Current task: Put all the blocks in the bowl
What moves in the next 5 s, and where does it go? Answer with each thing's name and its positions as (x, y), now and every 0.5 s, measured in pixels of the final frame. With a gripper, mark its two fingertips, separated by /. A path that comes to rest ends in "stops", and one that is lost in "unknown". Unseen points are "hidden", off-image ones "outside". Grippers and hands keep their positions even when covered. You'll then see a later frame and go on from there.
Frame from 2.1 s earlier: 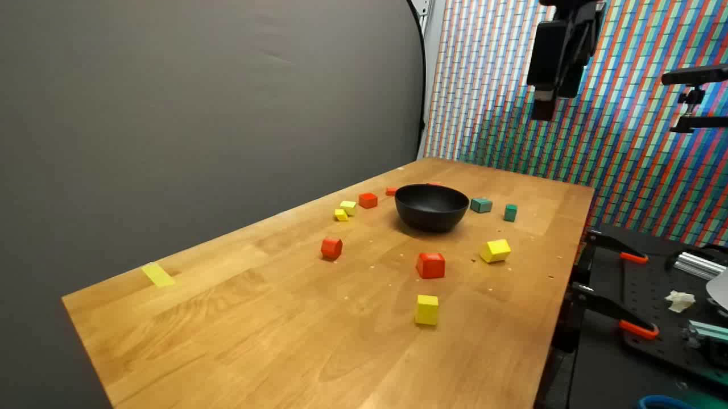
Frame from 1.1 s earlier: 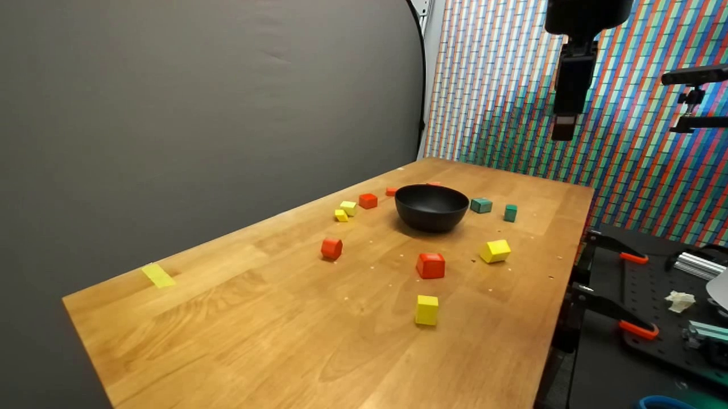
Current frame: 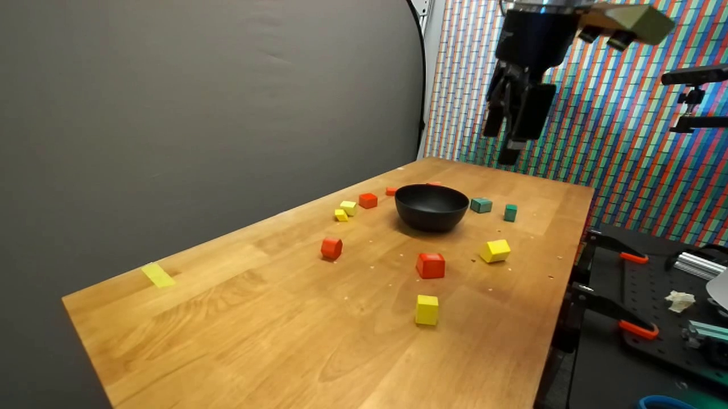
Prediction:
large red block: (430, 266) (430, 266) (430, 266) (430, 266) (430, 266) (430, 266) (430, 266) (427, 262) (425, 232) (432, 194) (432, 199)
gripper: (487, 137)/(503, 163) (444, 215)/(469, 239) (458, 245)/(484, 269) (463, 235)/(476, 264) (449, 223)/(456, 254) (439, 231)/(442, 260) (438, 251)/(438, 283) (431, 266)/(430, 283) (425, 234)/(419, 247) (440, 187)/(430, 193) (439, 205)/(427, 212)

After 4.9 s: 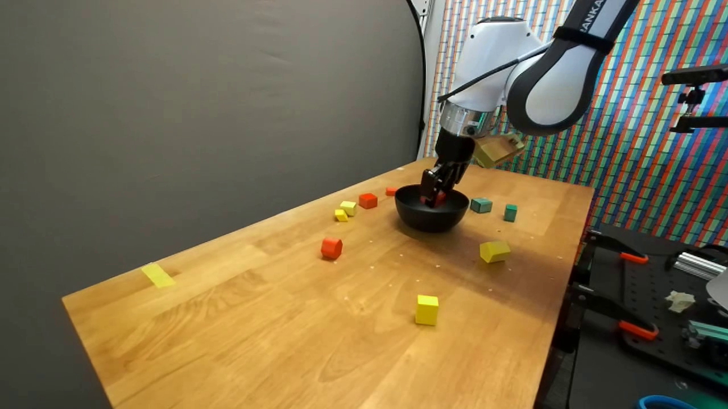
large red block: (432, 198) (429, 204) (426, 210) stops
gripper: (439, 201)/(428, 207) (442, 202)/(420, 215) (420, 155)/(398, 164) (422, 192)/(400, 204) (399, 209)/(369, 216) (377, 186)/(346, 193) (361, 198)/(329, 207) (367, 215)/(335, 224) (358, 214)/(326, 219) (349, 216)/(330, 219) (347, 216)/(339, 217)

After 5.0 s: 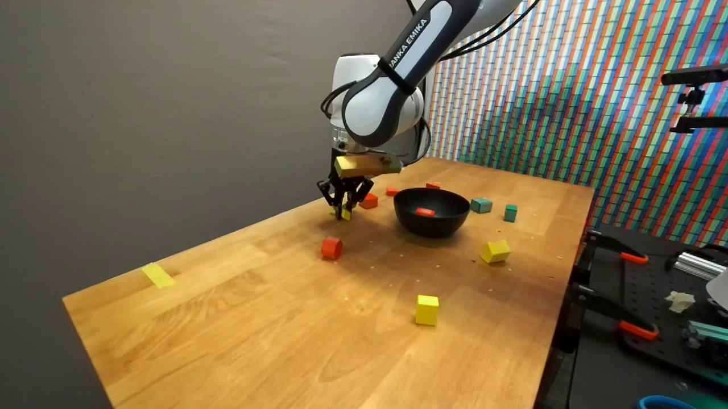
small yellow block: (345, 214) (367, 187) (438, 184) hidden hidden hidden hidden hidden hidden hidden hidden
red cube: (367, 200) (367, 200) (367, 200) (367, 200) (367, 200) (367, 200) (367, 200) (366, 195) (364, 189) (366, 183) (411, 191)
gripper: (347, 216)/(339, 217) (368, 188)/(361, 190) (439, 188)/(431, 191) (453, 198)/(431, 204) (421, 150)/(390, 157) (415, 162)/(385, 172) (392, 171)/(366, 182) (378, 185)/(355, 192) (373, 196)/(361, 200) (370, 174)/(359, 178) (429, 167)/(417, 172)

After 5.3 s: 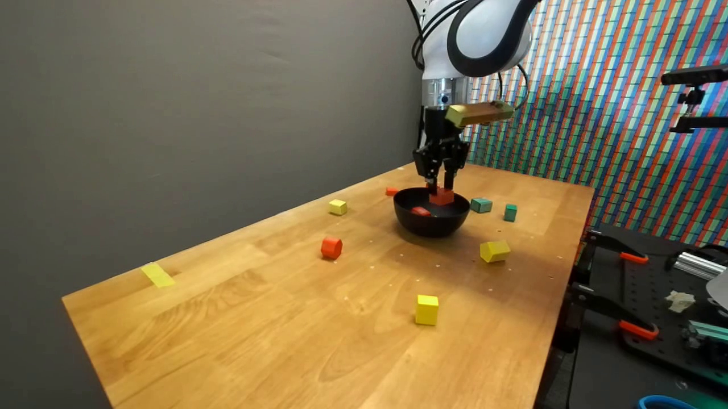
red cube: (441, 197) (441, 214) stops
small red block: (391, 192) (391, 192) (391, 192) (391, 192) (391, 192) (391, 192) (394, 179) (408, 171) hidden hidden hidden
gripper: (447, 189)/(433, 193) (439, 167)/(407, 169) (425, 147)/(394, 149) (422, 160)/(391, 161) (411, 184)/(383, 185) (400, 189)/(382, 190) (399, 182)/(388, 183) (409, 151)/(397, 153) (431, 184)/(417, 185) (440, 177)/(408, 180) (411, 148)/(383, 151)

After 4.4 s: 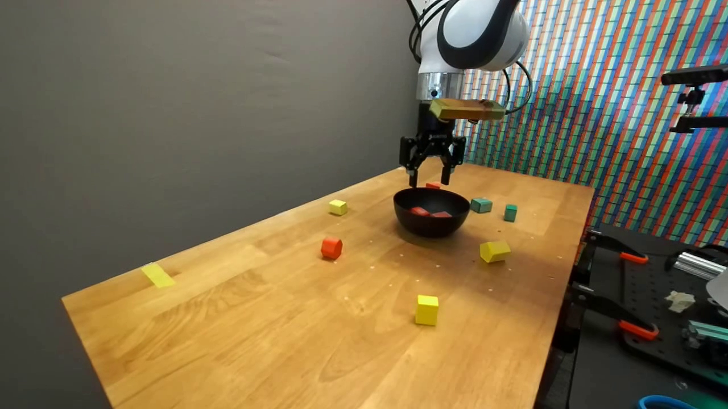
red hexagonal block: (331, 248) (331, 248) (331, 248) (331, 248) (331, 248) (330, 249) (333, 233) (339, 200) (400, 171) (442, 185) (449, 209)
gripper: (443, 184)/(415, 187) (416, 150)/(387, 152) (405, 153)/(384, 159) (389, 180)/(372, 187) (362, 217)/(348, 226) (335, 237)/(318, 248) (333, 244)/(325, 252) (336, 202)/(327, 208) (404, 165)/(392, 167) (452, 177)/(439, 178) (452, 182)/(427, 183)

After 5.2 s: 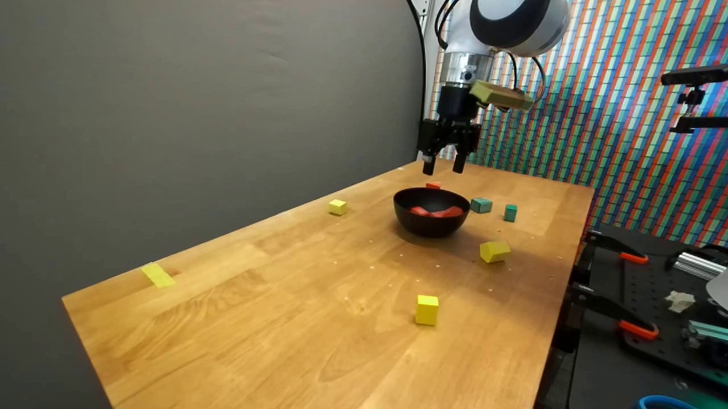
gripper: (456, 172)/(429, 175) (455, 138)/(440, 145) (432, 180)/(432, 192) (444, 220)/(448, 242) (444, 268)/(449, 297) (433, 300)/(432, 328) (406, 257)/(404, 264) (436, 193)/(431, 195) (458, 200)/(442, 207) (446, 240)/(432, 258) (435, 272)/(424, 297)

